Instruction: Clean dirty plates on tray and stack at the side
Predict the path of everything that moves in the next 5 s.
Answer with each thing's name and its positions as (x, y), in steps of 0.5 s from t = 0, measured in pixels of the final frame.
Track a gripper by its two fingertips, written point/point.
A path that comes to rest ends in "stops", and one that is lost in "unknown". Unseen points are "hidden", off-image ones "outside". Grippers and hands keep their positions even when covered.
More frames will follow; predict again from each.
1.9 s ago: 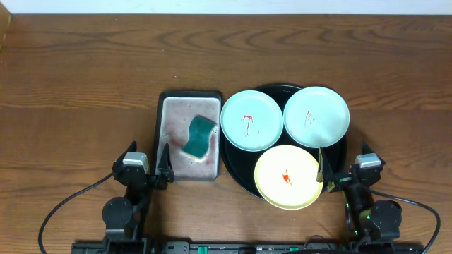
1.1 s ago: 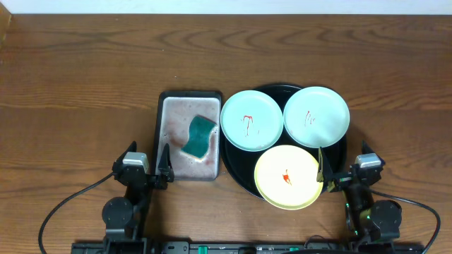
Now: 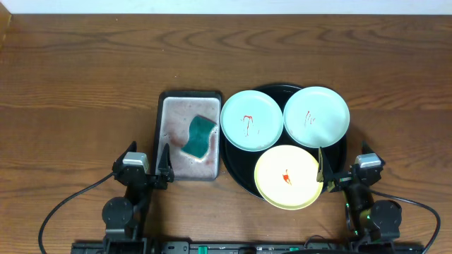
green and yellow sponge: (199, 137) (199, 137) (199, 137) (199, 137) (199, 137) (199, 137) (200, 138) (199, 139) (190, 139) (186, 136) (186, 136)
robot's left gripper: (139, 142)/(169, 146) (140, 142)/(169, 147) (144, 152)/(171, 152) (140, 150)/(168, 147) (142, 140)/(171, 137) (181, 129)/(204, 133) (193, 134)/(208, 138) (200, 138)/(202, 138) (183, 129)/(185, 129) stops
robot's right gripper: (321, 149)/(359, 142) (322, 148)/(359, 142) (321, 151)/(359, 145) (320, 151)/(357, 147) (312, 145)/(346, 141) (311, 144)/(345, 140) (310, 144)/(344, 140) (310, 144)/(344, 140) (310, 153)/(342, 150) (307, 164)/(331, 164) (310, 169)/(318, 170)

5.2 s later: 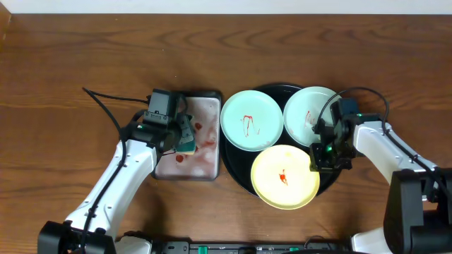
green and yellow sponge: (186, 136) (186, 119) (184, 101) (184, 99) (183, 98) (185, 99) (192, 116) (207, 127) (234, 136) (262, 150) (273, 155)
yellow plate: (285, 177) (282, 166) stops
mint green plate: (251, 121) (253, 108) (253, 108) (253, 108) (253, 108) (253, 108) (253, 108) (253, 107) (254, 106) stops
robot's left gripper: (183, 131)/(185, 131) (186, 113)/(188, 113) (184, 93)/(186, 93) (179, 93)/(181, 92) (178, 96)/(179, 95) (180, 97)/(181, 96) (196, 114)/(198, 113) (202, 121)/(204, 121) (273, 145)/(275, 146) (279, 159)/(281, 159) (280, 143)/(282, 143)

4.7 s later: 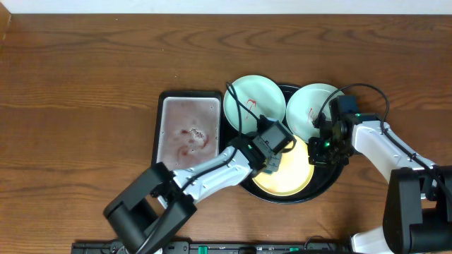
green and yellow sponge: (273, 155) (273, 155) (273, 155) (225, 131) (200, 135) (196, 138) (197, 139) (195, 138) (195, 139) (194, 139) (192, 141)
yellow plate: (281, 164) (281, 163) (281, 162) (280, 162) (278, 161) (292, 143) (294, 130) (287, 123) (285, 121) (286, 120) (289, 114)
robot's left gripper: (269, 155)/(271, 155) (289, 152)/(291, 152) (270, 154)/(272, 155) (224, 127)/(226, 127) (195, 126)/(197, 126) (185, 132)/(210, 132) (190, 130)/(208, 130) (195, 129)/(204, 129) (184, 137)/(207, 138) (194, 141)/(196, 141) (188, 130)/(204, 131)
robot's right gripper: (312, 162)/(312, 162) (312, 162)/(312, 162) (312, 162)/(312, 162) (310, 160)/(313, 161) (306, 163)/(306, 163) (326, 140)/(326, 140) (328, 126)/(328, 126) (316, 120)/(316, 120) (316, 118)/(316, 118) (316, 118)/(316, 118) (317, 112)/(317, 112)

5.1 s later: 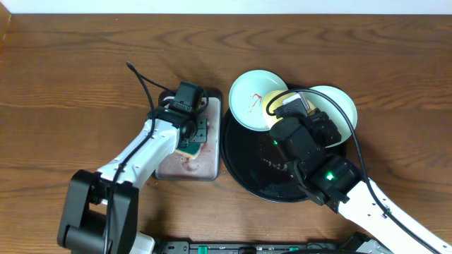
green and yellow sponge: (191, 142) (192, 140) (191, 140) (191, 140) (191, 140) (191, 140) (191, 140) (191, 140) (190, 135) (187, 120) (187, 109)
yellow plate: (290, 113) (290, 112) (300, 111) (359, 106) (405, 127) (386, 129) stops
mint green plate: (323, 116) (323, 116) (323, 116) (323, 116) (323, 116) (323, 116) (323, 116) (326, 111) (320, 115) (300, 136) (290, 149)
robot's left gripper: (188, 132)/(204, 132) (194, 137)/(196, 137) (194, 137)/(196, 137) (194, 137)/(196, 137) (194, 137)/(196, 137) (194, 137)/(196, 137) (194, 137)/(196, 137) (194, 137)/(196, 137) (194, 137)/(196, 137) (190, 123)/(191, 123) (186, 109)/(187, 109)
robot's right gripper: (317, 111)/(317, 111) (318, 111)/(318, 111) (330, 108)/(330, 108) (405, 123)/(405, 123) (424, 153)/(424, 153) (406, 131)/(414, 145) (358, 106)/(373, 112) (354, 113)/(355, 113) (356, 117)/(356, 117) (325, 138)/(325, 138) (320, 148)/(320, 148)

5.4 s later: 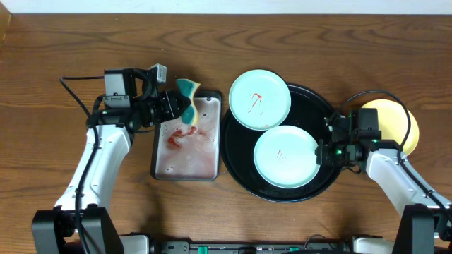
green and yellow sponge: (188, 102) (189, 101) (191, 105) (194, 128) (231, 134) (280, 147) (273, 151) (286, 145) (275, 152) (237, 134) (205, 126)
robot's left gripper: (189, 101)/(190, 101) (191, 101)/(192, 101) (191, 101)/(193, 101) (196, 126)/(198, 126) (217, 123)/(219, 123) (287, 150)/(288, 150) (276, 154)/(278, 155) (287, 141)/(289, 142) (280, 155)/(282, 155) (259, 136)/(261, 136) (198, 120)/(200, 120)

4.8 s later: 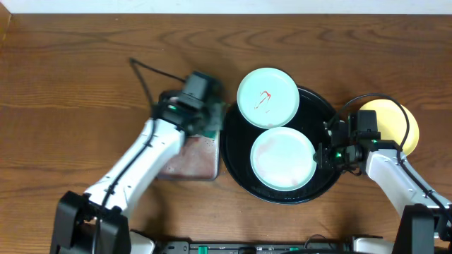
green and yellow sponge: (211, 120) (196, 136) (198, 143) (196, 145) (194, 147) (193, 149) (192, 147) stops
mint green plate: (283, 159) (283, 159) (285, 160) (298, 139) (308, 121) (311, 112) (312, 111) (312, 111) (312, 110) (312, 108) (312, 106)
robot's left gripper: (214, 118)/(216, 118) (196, 133)/(203, 133) (196, 140)/(203, 139) (190, 143)/(209, 141) (196, 148)/(198, 147) (187, 145)/(205, 144) (188, 131)/(207, 131) (197, 132)/(198, 132) (182, 132)/(199, 131) (189, 142)/(202, 141) (194, 141)/(196, 141)
robot's right gripper: (315, 158)/(318, 158) (314, 164)/(317, 164) (315, 161)/(315, 161) (338, 131)/(338, 131) (339, 117)/(339, 117) (338, 106)/(338, 106) stops

